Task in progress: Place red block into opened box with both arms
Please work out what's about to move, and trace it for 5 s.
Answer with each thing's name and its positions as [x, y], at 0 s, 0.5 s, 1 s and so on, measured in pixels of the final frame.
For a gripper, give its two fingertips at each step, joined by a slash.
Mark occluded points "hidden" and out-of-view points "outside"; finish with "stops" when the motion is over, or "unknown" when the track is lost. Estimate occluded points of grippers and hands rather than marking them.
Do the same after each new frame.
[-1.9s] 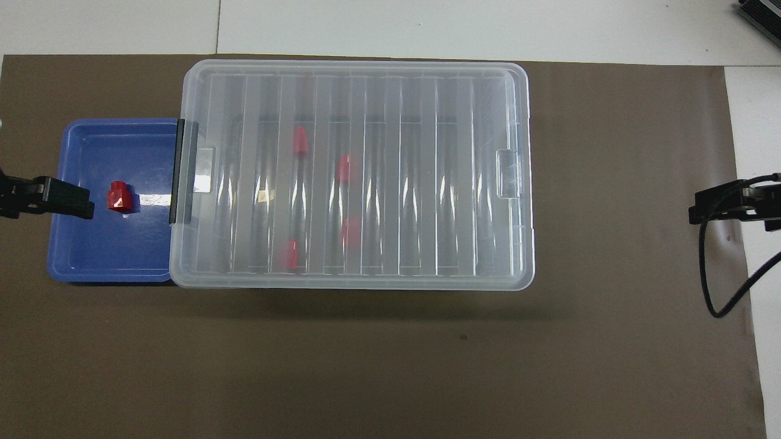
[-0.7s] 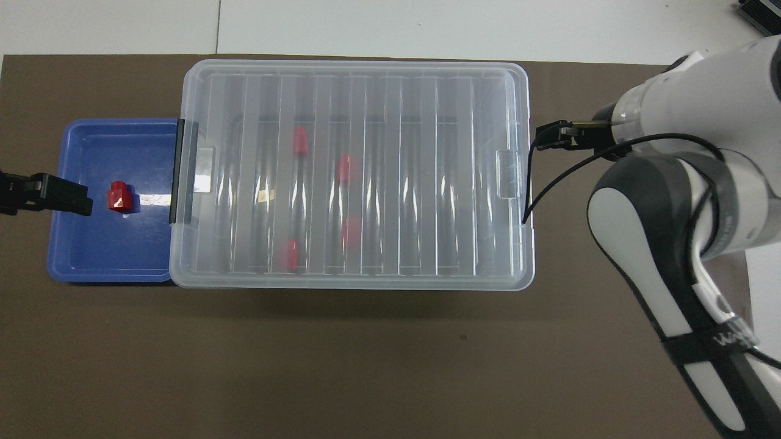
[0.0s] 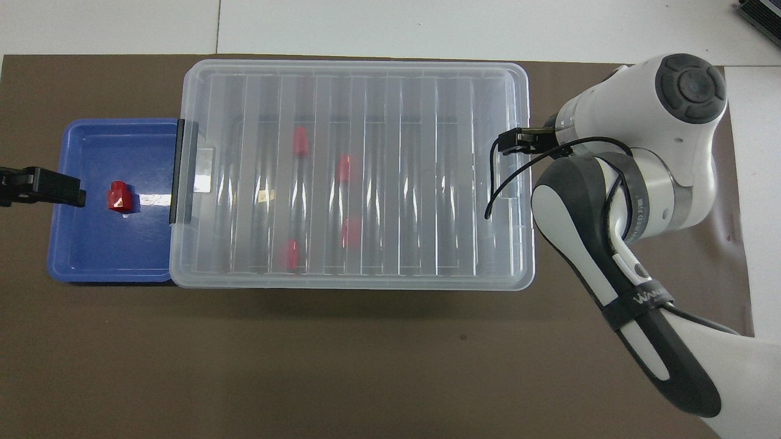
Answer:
clear ribbed plastic lid: [354, 173] [388, 174] [416, 174] [441, 174] [460, 174] [471, 174] [480, 174] stops
red block: [120, 196] [120, 196] [120, 196] [120, 196] [120, 196] [120, 196] [120, 198] [106, 189] [100, 181] [141, 165] [195, 162]
robot's left gripper: [78, 196]/[9, 197] [69, 189]/[4, 189] [78, 191]/[20, 193] [96, 189]/[44, 190] [127, 194]/[83, 198] [137, 191]/[99, 198] [128, 192]/[113, 195] [114, 181]/[98, 184] [114, 169]/[95, 175] [148, 150]/[130, 160] [211, 143]/[196, 156]
robot's right gripper: [565, 150]/[516, 150] [596, 149]/[546, 151] [632, 148]/[582, 152] [659, 151]/[608, 155] [674, 152]/[622, 156] [690, 155]/[637, 159] [700, 156]/[647, 159] [698, 155]/[644, 159] [699, 179]/[641, 172] [774, 226]/[703, 213] [765, 239]/[695, 226]

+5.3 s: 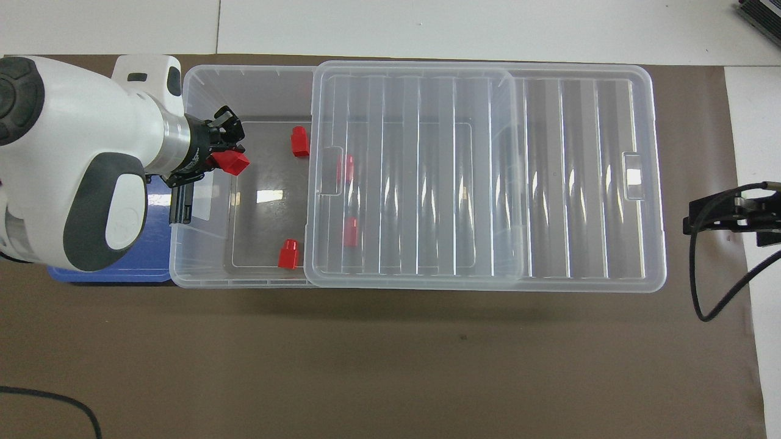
red block: [231, 161] [243, 166] [262, 183] [270, 190] stops
robot's left gripper: [237, 146]/[223, 160] [248, 154]/[235, 167] [265, 168]/[251, 177] [275, 178]/[260, 182] [278, 184]/[263, 188] [280, 185]/[266, 189] [286, 184]/[260, 190] [294, 185]/[254, 196] [287, 183]/[245, 197] [283, 187]/[236, 201] [258, 189]/[204, 205]

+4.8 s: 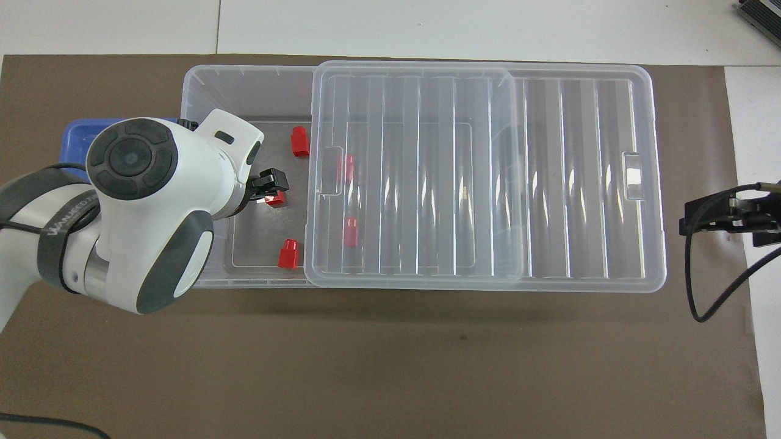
clear ribbed plastic lid: [484, 174] [484, 174] [484, 174] [484, 174] [484, 174] [484, 174] [483, 174] [465, 174] [413, 174] [377, 174] [360, 174]
robot's left gripper: [270, 187]/[218, 203] [197, 196]/[136, 209] [123, 208]/[58, 220] [37, 229]/outside [52, 221]/outside [75, 198]/[13, 203] [76, 186]/[16, 190] [68, 197]/[6, 201] [81, 197]/[19, 199] [85, 197]/[23, 199] [89, 197]/[27, 198]
robot's right gripper: [754, 238]/[685, 228] [754, 239]/[684, 228] [754, 238]/[684, 228] [751, 235]/[686, 226] [724, 192]/[712, 193] [715, 159]/[714, 159] [674, 157]/[674, 157] [637, 150]/[637, 150] [589, 151]/[589, 151] [554, 156]/[554, 156] [538, 159]/[538, 159]

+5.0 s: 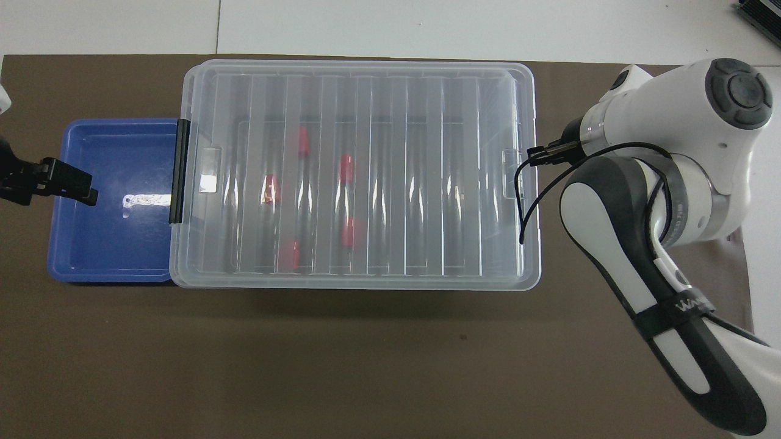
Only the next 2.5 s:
robot's left gripper: [89, 197]/[26, 198] [89, 195]/[27, 196] [89, 195]/[27, 195] [81, 168]/[17, 169] [75, 165]/[9, 165] [75, 166]/[8, 166]
robot's right gripper: [538, 159]/[538, 159] [607, 155]/[584, 159] [736, 184]/[671, 180] [771, 228]/[701, 218] [758, 231]/[688, 222] [755, 231]/[684, 224]

